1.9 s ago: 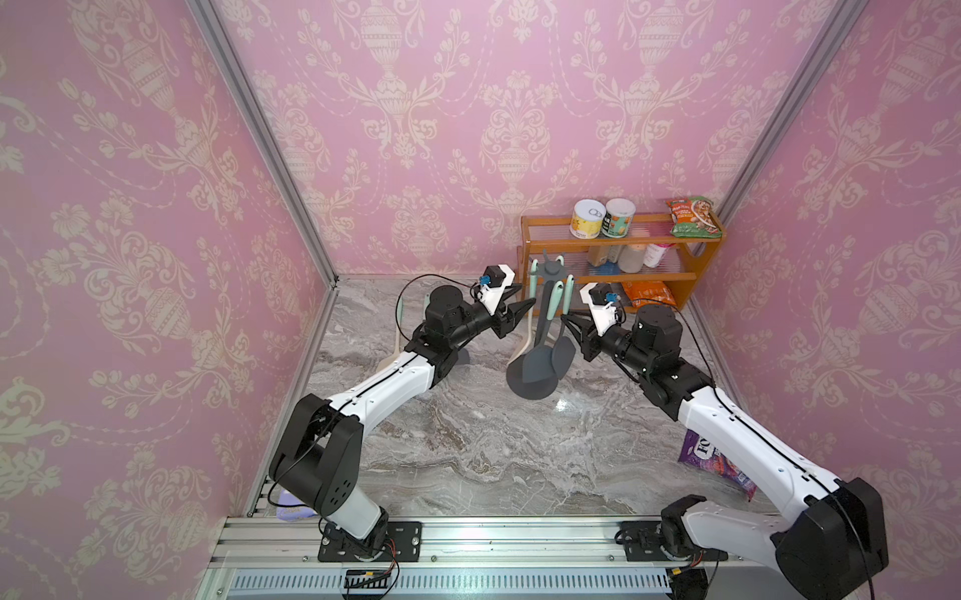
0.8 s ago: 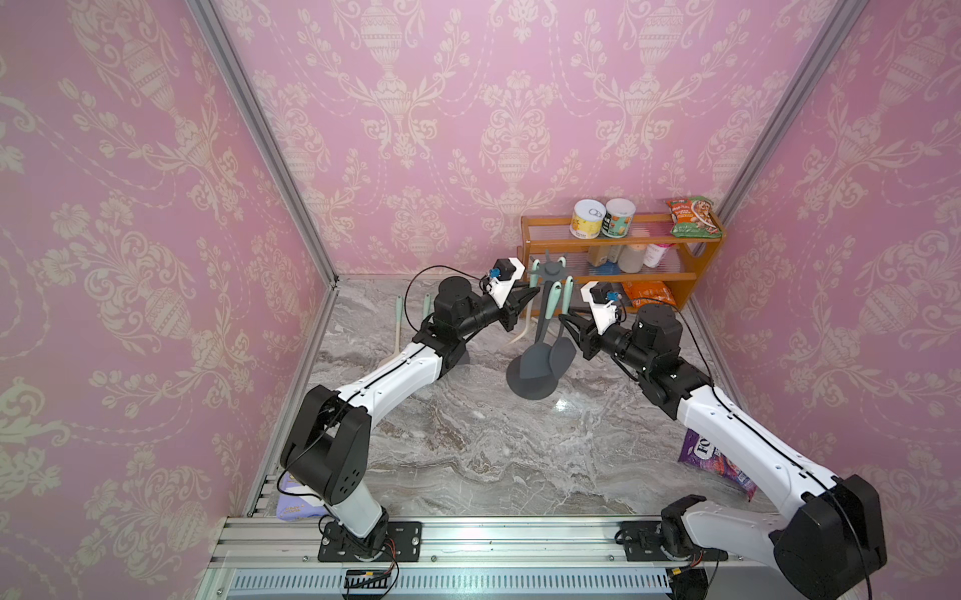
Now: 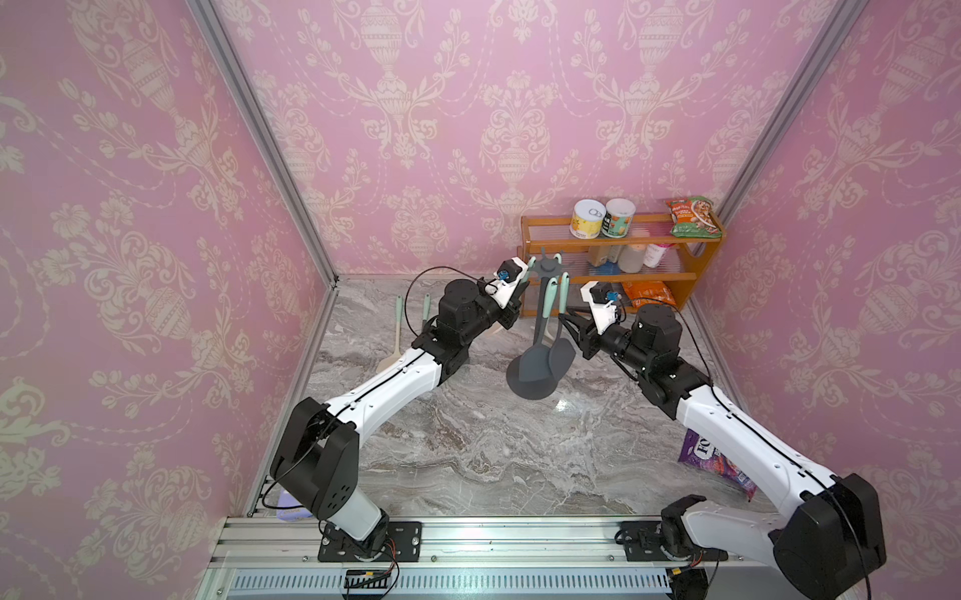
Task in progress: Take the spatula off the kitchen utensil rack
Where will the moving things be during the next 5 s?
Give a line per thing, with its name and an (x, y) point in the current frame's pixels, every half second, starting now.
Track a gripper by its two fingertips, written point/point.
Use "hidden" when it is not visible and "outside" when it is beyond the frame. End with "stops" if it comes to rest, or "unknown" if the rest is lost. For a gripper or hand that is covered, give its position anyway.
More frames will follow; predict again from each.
cream spatula with mint handle: (509, 301) (502, 297) (482, 292) (461, 294) (466, 307) (471, 310) (476, 310) (476, 312) (475, 323) stops
robot's left gripper: (523, 279)/(527, 282) (515, 271)/(519, 274) (493, 259)/(498, 262) (462, 243)/(467, 244) (466, 259)/(471, 259) (458, 267)/(463, 266) (463, 265)/(467, 264) (467, 271)/(471, 270) (473, 290)/(477, 289) stops
robot's right gripper: (559, 315)/(567, 309) (559, 318)/(567, 312) (561, 317)/(569, 311) (563, 318)/(572, 311) (566, 322)/(574, 315) (567, 324)/(575, 317) (568, 325)/(578, 318) stops

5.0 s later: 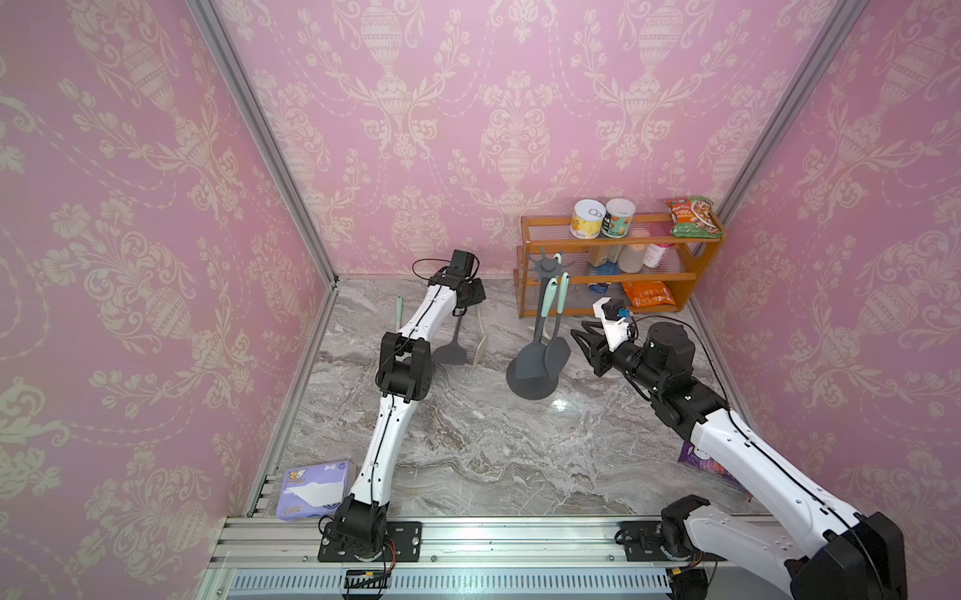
robot's left gripper: (471, 298)/(478, 295) (471, 301)/(480, 297) (469, 330)/(481, 326) (466, 374)/(484, 363) (479, 364)/(493, 350) (484, 363)/(493, 352) (491, 357)/(491, 356) (489, 353)/(490, 352) (477, 351)/(478, 350) (476, 351)/(477, 350) (471, 357)/(475, 352)

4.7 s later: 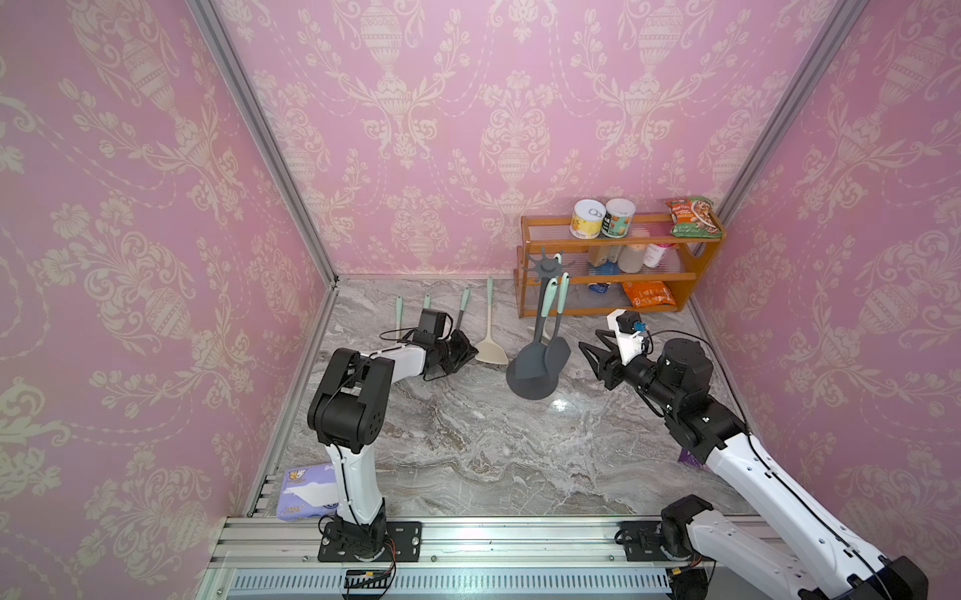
wide gray spatula with mint handle: (538, 336) (538, 336) (538, 336) (538, 336) (538, 336) (539, 336) (536, 332) (534, 335) (533, 343) (534, 357) (538, 362)
robot's left gripper: (476, 353)/(476, 352) (467, 359)/(474, 351) (480, 316)/(495, 315) (512, 310)/(527, 324) (528, 306)/(544, 323) (543, 306)/(563, 322) (545, 303)/(554, 310) (546, 307)/(549, 310) (543, 314)/(547, 317) (541, 321)/(545, 324) (543, 323)/(546, 324)
robot's right gripper: (579, 344)/(595, 333) (579, 344)/(595, 333) (570, 344)/(591, 327) (553, 314)/(572, 295) (553, 306)/(566, 292) (554, 302)/(559, 296) stops

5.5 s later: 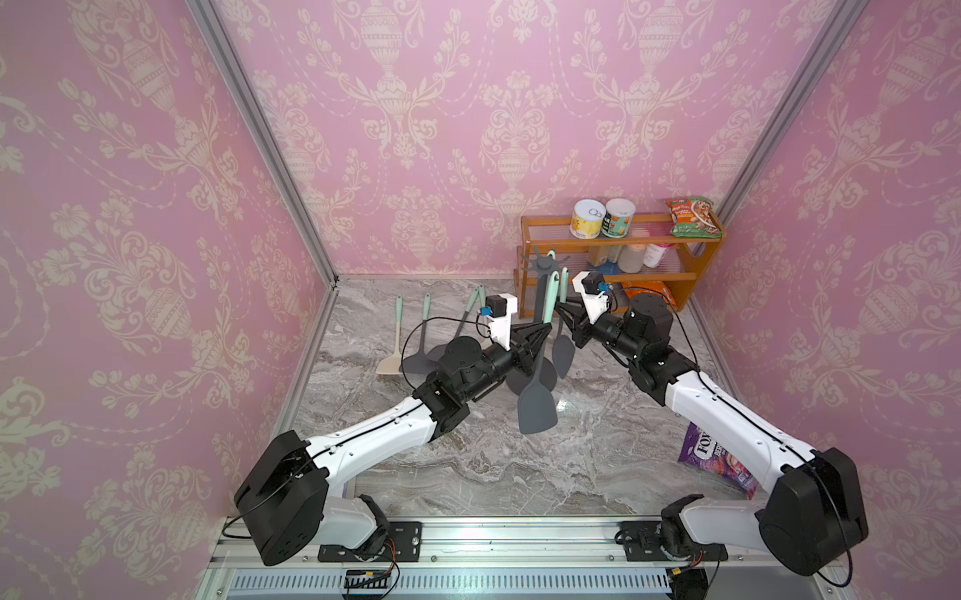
wide gray spatula with mint handle: (541, 364) (547, 360) (502, 351) (474, 374) (480, 427) (488, 441) (487, 440) (491, 442) (491, 435) stops
robot's left gripper: (547, 324)/(550, 326) (550, 317)/(553, 320) (501, 307)/(504, 309) (472, 325)/(474, 325) (480, 381)/(482, 379) (484, 396)/(486, 395) (483, 398)/(485, 396) (485, 404)/(487, 402) (490, 399)/(494, 395) (477, 399)/(488, 394) (471, 356)/(492, 363)

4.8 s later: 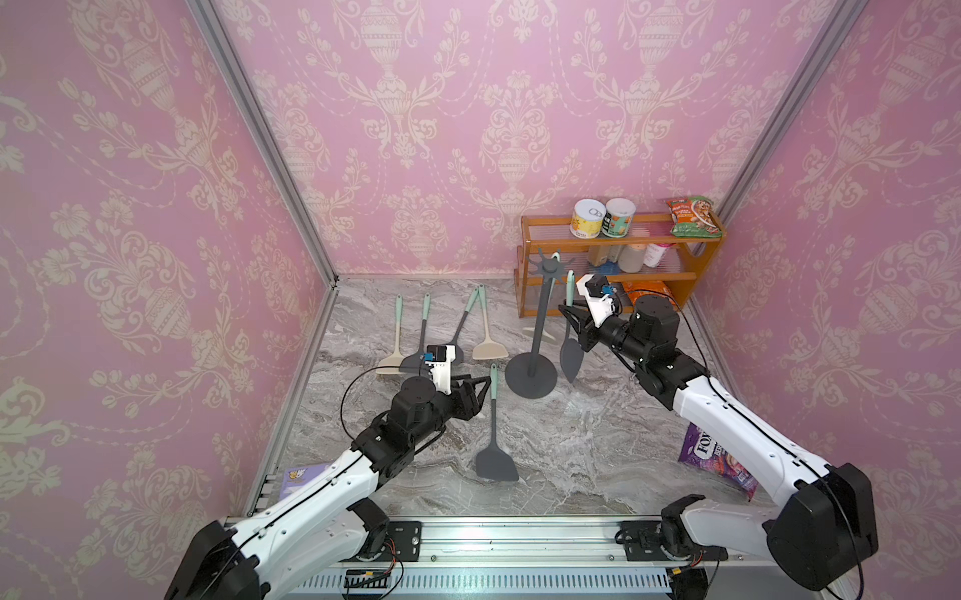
gray turner with mint handle: (571, 334) (571, 337) (562, 340) (572, 348) (583, 352) (593, 347) (593, 346) (582, 342) (577, 338) (566, 344) (534, 365)
robot's left gripper: (471, 378)/(489, 380) (496, 335)/(519, 346) (517, 301)/(542, 313) (527, 294)/(551, 305) (529, 287)/(552, 297) (528, 288)/(552, 298) (509, 300)/(537, 316) (541, 334)/(567, 358) (557, 330)/(580, 350) (574, 328)/(582, 335) (549, 328)/(552, 330)
robot's right gripper: (559, 307)/(563, 303) (559, 309)/(564, 305) (553, 312)/(558, 308) (559, 316)/(564, 313) (566, 317)/(571, 314) (579, 313)/(585, 309) (582, 313)/(587, 310) (569, 302)/(575, 299) (573, 301)/(579, 299) (571, 302)/(576, 299) (560, 306)/(575, 297)

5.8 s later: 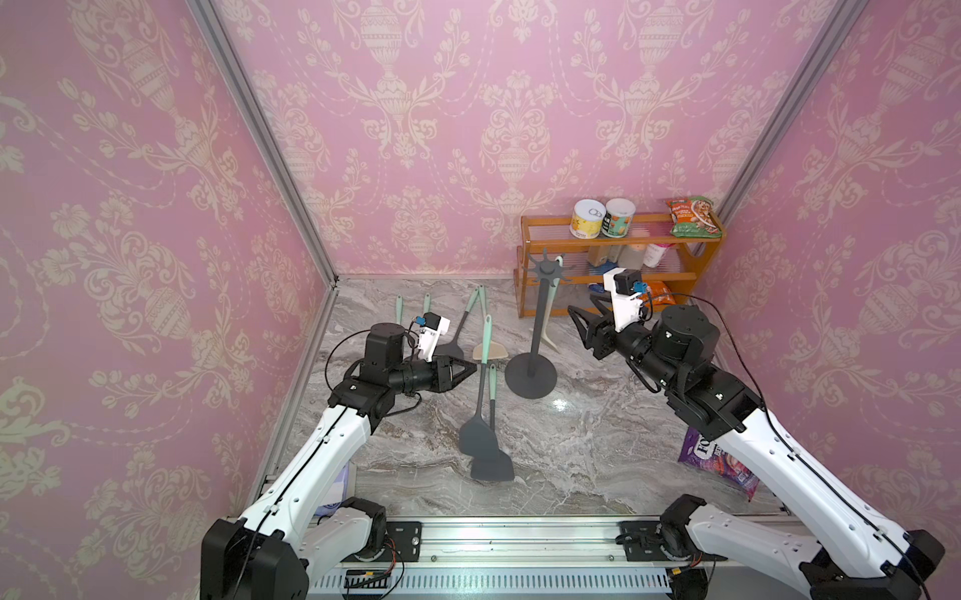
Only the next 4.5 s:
gray turner with mint handle: (480, 400) (467, 402) (458, 403) (454, 403) (453, 402) (454, 403) (456, 409) (450, 423) (439, 436) (437, 442)
robot's left gripper: (472, 368)/(476, 368) (447, 382)/(452, 380) (452, 378)/(472, 380) (454, 379)/(475, 384) (461, 381)/(472, 384) (459, 388)/(471, 392) (460, 397)/(465, 398) (454, 411)/(458, 412) (442, 425)/(446, 425) (438, 432)/(442, 431)
robot's right gripper: (569, 308)/(590, 297) (570, 316)/(590, 306) (564, 326)/(583, 315) (565, 328)/(583, 318) (567, 329)/(586, 319) (568, 334)/(588, 323) (569, 333)/(589, 323) (570, 337)/(589, 327) (566, 335)/(585, 324) (563, 335)/(581, 324)

